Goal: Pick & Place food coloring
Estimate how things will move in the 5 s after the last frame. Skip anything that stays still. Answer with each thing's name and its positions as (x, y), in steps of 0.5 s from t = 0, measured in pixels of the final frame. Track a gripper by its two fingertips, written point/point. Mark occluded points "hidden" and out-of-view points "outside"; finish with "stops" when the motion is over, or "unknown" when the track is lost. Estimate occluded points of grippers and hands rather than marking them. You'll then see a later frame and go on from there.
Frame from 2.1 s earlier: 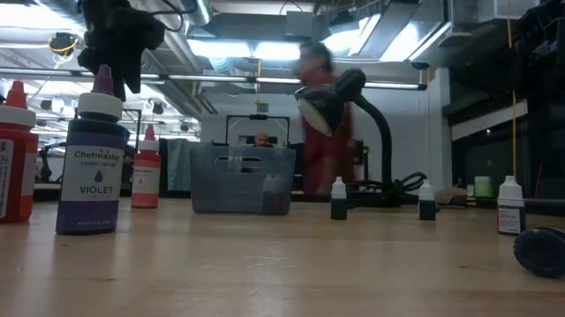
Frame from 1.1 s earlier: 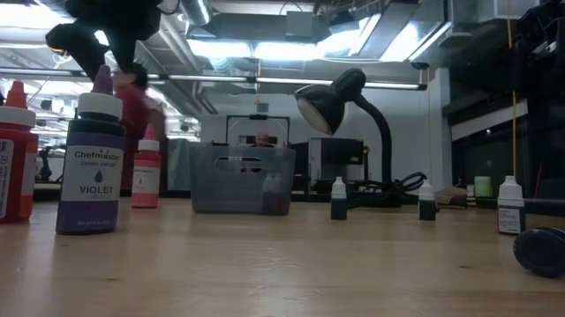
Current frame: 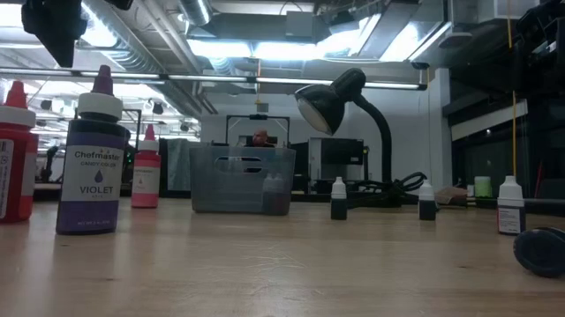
robot's left gripper: (69, 66)/(73, 38) (58, 67)/(54, 37) (65, 92)/(64, 74) (106, 128)/(113, 120) (109, 155)/(120, 155) (91, 174)/(103, 179) (97, 184)/(110, 188) (95, 188)/(105, 194) (98, 188)/(106, 194) (97, 189)/(101, 193) (107, 191)/(110, 192)

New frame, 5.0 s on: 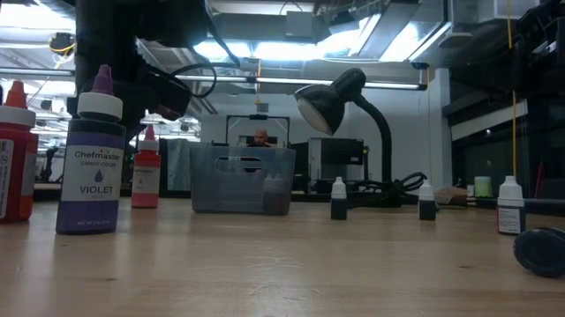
small pink food coloring bottle: hidden hidden hidden hidden (77, 101) (71, 106) (101, 91) (147, 82) (191, 85) (220, 121) (237, 157)
robot's left gripper: (107, 191)/(110, 192) (101, 191)/(103, 192) (108, 157)/(109, 156) (95, 107)/(95, 104) (81, 99)/(80, 95) (72, 104)/(71, 101) (107, 85)/(108, 82) (150, 73)/(152, 69) (193, 86)/(194, 84) (221, 121)/(221, 119) (239, 157)/(240, 157)

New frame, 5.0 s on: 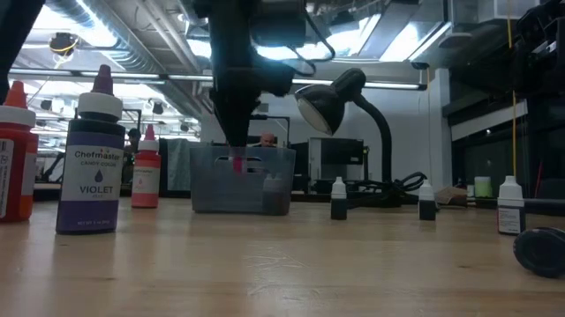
small pink food coloring bottle: (237, 157) (246, 180) (250, 192) stops
robot's left gripper: (239, 157)/(240, 157) (247, 172)/(247, 172) (248, 190)/(248, 191) (249, 188)/(250, 190) (250, 159)/(253, 157) (242, 109)/(248, 104) (227, 91)/(237, 83) (196, 94)/(207, 85) (152, 93)/(166, 87) (113, 98)/(127, 89) (95, 91)/(104, 78)

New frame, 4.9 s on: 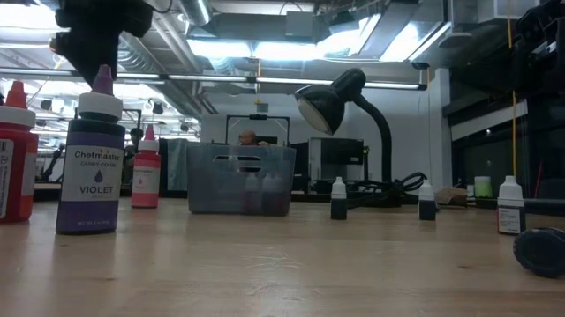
robot's left gripper: (101, 93)/(112, 81) (50, 78)/(38, 52) outside outside outside outside outside outside outside outside outside

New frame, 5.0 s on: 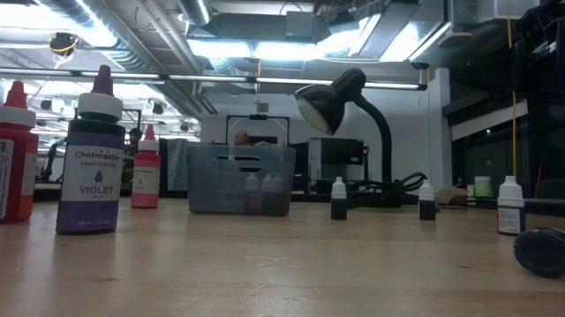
robot's left gripper: outside outside outside outside outside outside outside outside outside outside (89, 47)/(88, 44)

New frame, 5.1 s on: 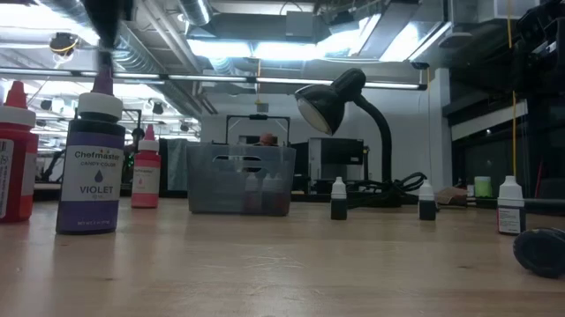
small dark food coloring bottle: (105, 54) (199, 94) (236, 139) (257, 170) (263, 187) (264, 192) stops
robot's left gripper: (112, 53)/(111, 50) (199, 90)/(200, 89) (241, 139)/(242, 139) (252, 172)/(254, 173) (265, 176)/(267, 177) (263, 187)/(264, 189) (259, 185)/(262, 188) (260, 162)/(264, 166) (267, 119)/(266, 118) (249, 96)/(238, 88) (209, 82)/(191, 63)

